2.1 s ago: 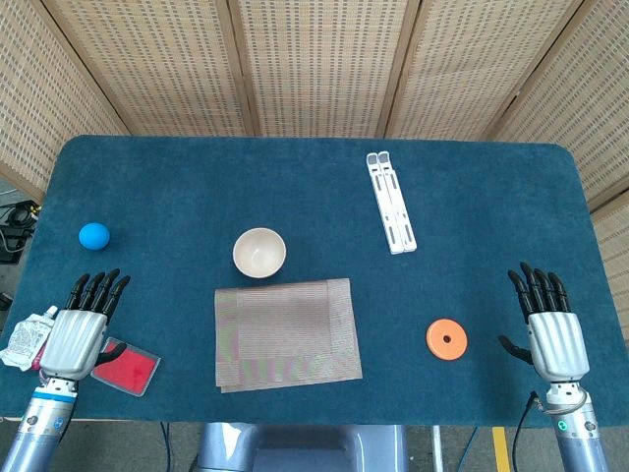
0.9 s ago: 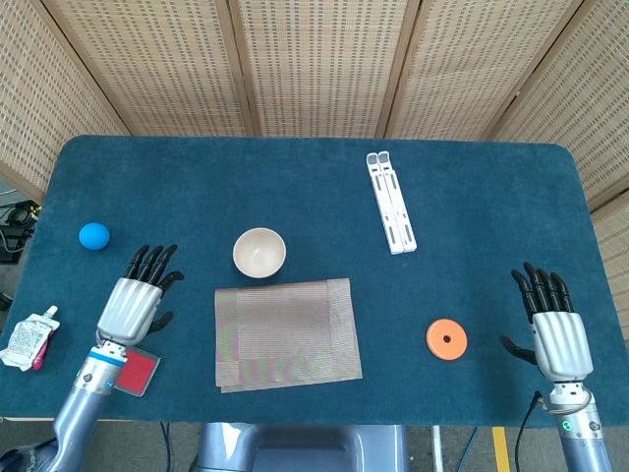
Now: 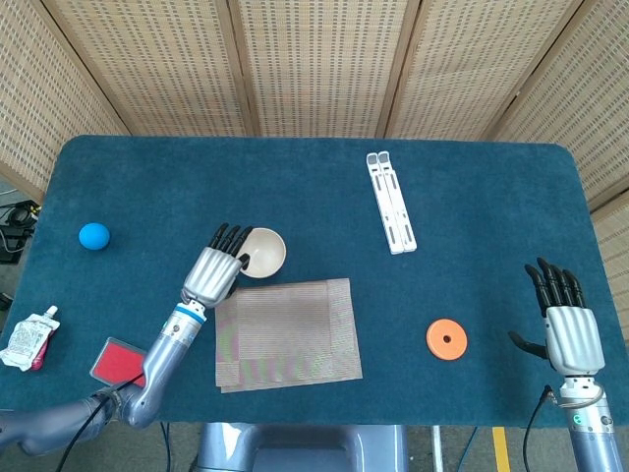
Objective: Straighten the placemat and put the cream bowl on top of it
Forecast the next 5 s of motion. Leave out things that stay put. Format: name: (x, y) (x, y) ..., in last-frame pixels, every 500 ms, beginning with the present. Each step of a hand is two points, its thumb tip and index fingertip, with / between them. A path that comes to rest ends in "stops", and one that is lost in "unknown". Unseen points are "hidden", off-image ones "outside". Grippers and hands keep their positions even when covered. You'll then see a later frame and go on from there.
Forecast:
cream bowl: (259, 253) (259, 253) (256, 255) (222, 249) (160, 249) (132, 261) (124, 267) stops
left robot hand: (236, 281)/(245, 267) (242, 277)/(250, 267) (244, 280)/(250, 272) (209, 277)/(214, 268) (150, 279)/(152, 270) (124, 290)/(126, 281) (116, 298)/(119, 280) (121, 298)/(128, 257) (155, 317)/(163, 287) (204, 355)/(216, 341) (202, 375)/(212, 365)

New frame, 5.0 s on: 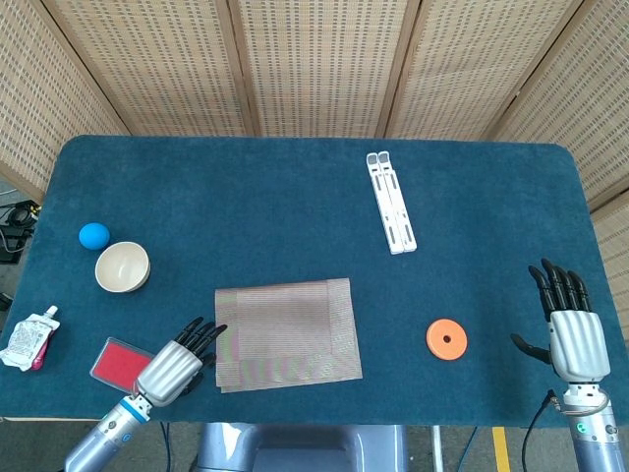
brown woven placemat: (287, 334) (287, 334) (287, 334) (287, 334) (288, 334) (289, 332) (289, 331) (288, 323) (286, 303) (286, 288) (288, 289)
left robot hand: (202, 375)/(212, 365) (207, 382)/(216, 373) (213, 385)/(220, 377) (217, 387)/(223, 381) (220, 386)/(224, 381) (222, 382)/(226, 376) (239, 330)/(243, 324) (252, 266)/(256, 260) (237, 217)/(242, 207) (223, 207)/(230, 183) (200, 226)/(209, 179)
right robot hand: (511, 335)/(530, 266) (511, 335)/(529, 267) (512, 335)/(530, 267) (512, 335)/(531, 267) (512, 335)/(531, 267) (512, 335)/(532, 267) (517, 332)/(537, 264) (524, 327)/(545, 259) (528, 323)/(550, 256) (530, 323)/(553, 256) (524, 326)/(544, 260)

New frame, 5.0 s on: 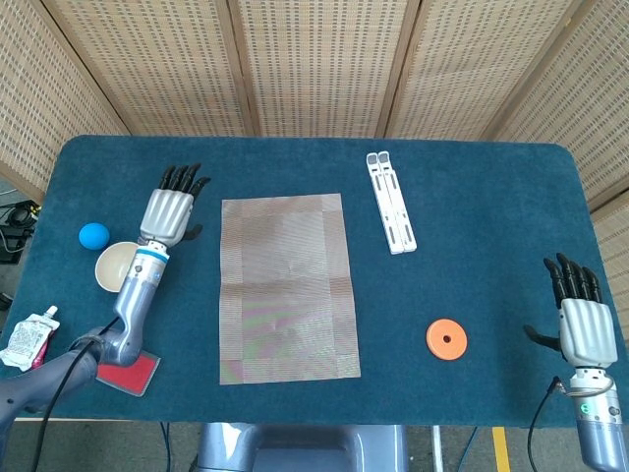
left robot hand: (200, 226)/(209, 179) (164, 276)/(169, 219) (123, 325)/(125, 266) (118, 323)/(119, 264) stops
right robot hand: (524, 326)/(544, 260) (510, 334)/(524, 266) (489, 344)/(494, 277) (420, 367)/(409, 302) (368, 381)/(352, 317) (355, 383)/(341, 321) (354, 380)/(343, 321) (347, 377)/(337, 320) (339, 372)/(327, 318) (330, 368)/(322, 325) (335, 362)/(333, 343)

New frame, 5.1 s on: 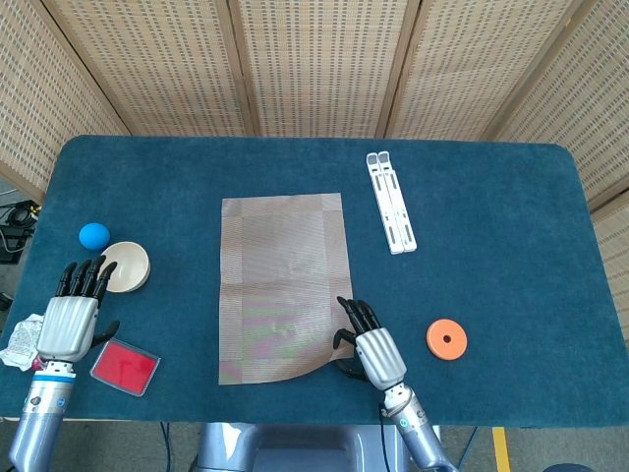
brown woven placemat: (286, 288) (286, 288) (290, 287) (313, 291) (347, 294) (366, 294) stops
left robot hand: (118, 322)/(117, 263) (118, 322)/(117, 263) (118, 322)/(117, 263) (119, 322)/(118, 263) (122, 323)/(121, 264) (131, 319)/(133, 262) (163, 306)/(173, 248) (208, 288)/(229, 231) (244, 280)/(268, 232) (263, 278)/(283, 240) (274, 274)/(291, 246)
right robot hand: (336, 361)/(335, 346) (340, 362)/(338, 351) (352, 358)/(350, 346) (400, 339)/(399, 327) (449, 311)/(448, 297) (484, 297)/(494, 263) (502, 302)/(530, 239) (512, 302)/(546, 239) (518, 299)/(555, 236) stops

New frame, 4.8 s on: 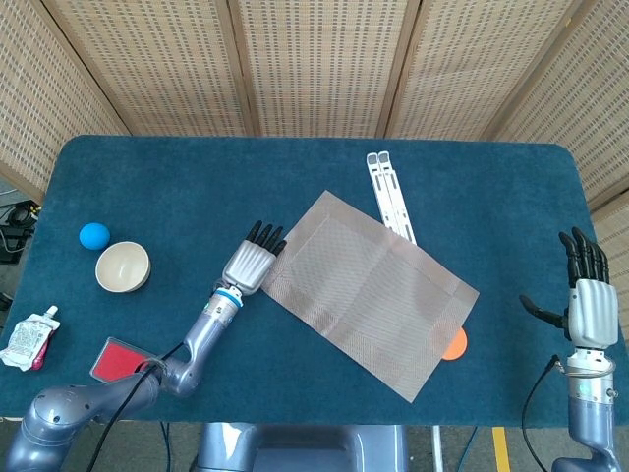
brown woven placemat: (366, 294) (371, 295) (368, 297) (351, 301) (330, 314) (320, 327) (318, 333) (309, 334) stops
left robot hand: (267, 277)/(286, 243) (282, 271)/(297, 250) (282, 272)/(292, 257) (265, 282)/(271, 274) (246, 313)/(251, 306) (243, 346)/(248, 339) (242, 359)/(248, 352) (225, 356)/(237, 339) (185, 363)/(217, 313) (125, 332)/(139, 298) (104, 310)/(109, 290)
right robot hand: (520, 296)/(559, 233) (520, 296)/(560, 233) (518, 297)/(558, 234) (511, 301)/(547, 238) (498, 311)/(529, 245) (490, 318)/(518, 252) (488, 321)/(515, 256) (485, 323)/(510, 258) (481, 328)/(502, 263) (476, 331)/(494, 266) (473, 333)/(490, 267)

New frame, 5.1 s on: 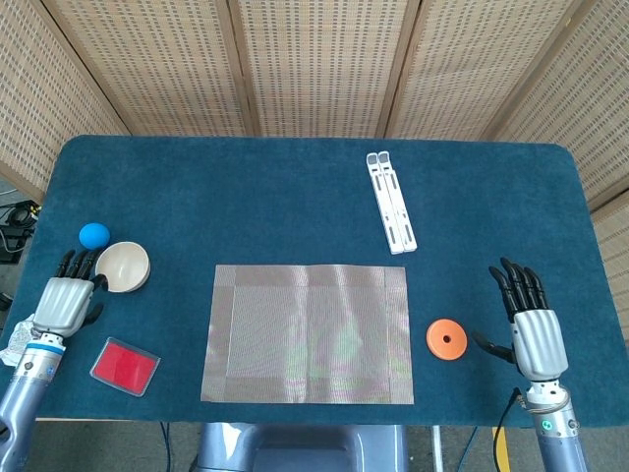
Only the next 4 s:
cream bowl: (123, 266) (123, 266) (126, 266) (140, 266) (175, 266) (245, 285) (295, 315) (306, 325) (306, 325)
left robot hand: (102, 305)/(106, 288) (107, 297)/(111, 284) (113, 296)/(115, 287) (121, 293)/(123, 285) (154, 292)/(157, 285) (222, 308)/(226, 301) (271, 334)/(275, 327) (259, 337)/(271, 311) (226, 330)/(248, 275)
right robot hand: (473, 333)/(489, 267) (472, 334)/(488, 268) (471, 334)/(487, 268) (470, 334)/(486, 268) (474, 332)/(492, 267) (479, 329)/(500, 264) stops

